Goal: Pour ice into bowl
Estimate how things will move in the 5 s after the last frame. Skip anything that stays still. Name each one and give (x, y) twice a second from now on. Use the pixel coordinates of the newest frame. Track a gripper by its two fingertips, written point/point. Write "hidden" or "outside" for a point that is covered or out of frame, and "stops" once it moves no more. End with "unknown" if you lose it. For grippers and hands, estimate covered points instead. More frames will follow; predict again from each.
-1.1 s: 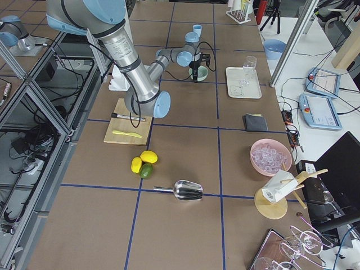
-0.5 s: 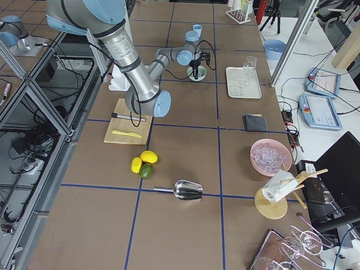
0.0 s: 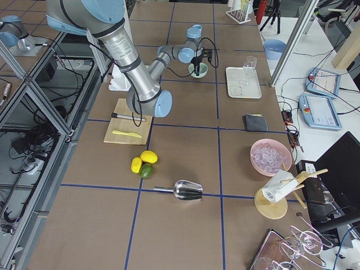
pale green bowl: (198, 70) (201, 66) (199, 86) (196, 108) (195, 124) (194, 131) (194, 135) (194, 136) (194, 136) (194, 137) hidden
robot's right gripper: (197, 76)/(197, 76) (201, 73)/(201, 74) (203, 90)/(203, 91) (200, 117)/(200, 118) (195, 134)/(195, 134) (194, 141)/(194, 141) (194, 145)/(194, 145) (195, 144)/(195, 147) (200, 138)/(201, 150) (205, 153)/(209, 170) (195, 177)/(197, 198)

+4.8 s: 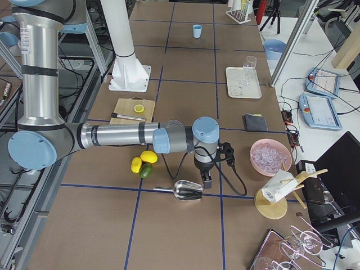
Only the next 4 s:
robot's right gripper: (201, 168)/(205, 187) (186, 185)/(186, 207) (185, 183)/(185, 206) (185, 192)/(186, 214) (186, 188)/(187, 209) (183, 184)/(184, 204) (181, 184)/(181, 205) stops

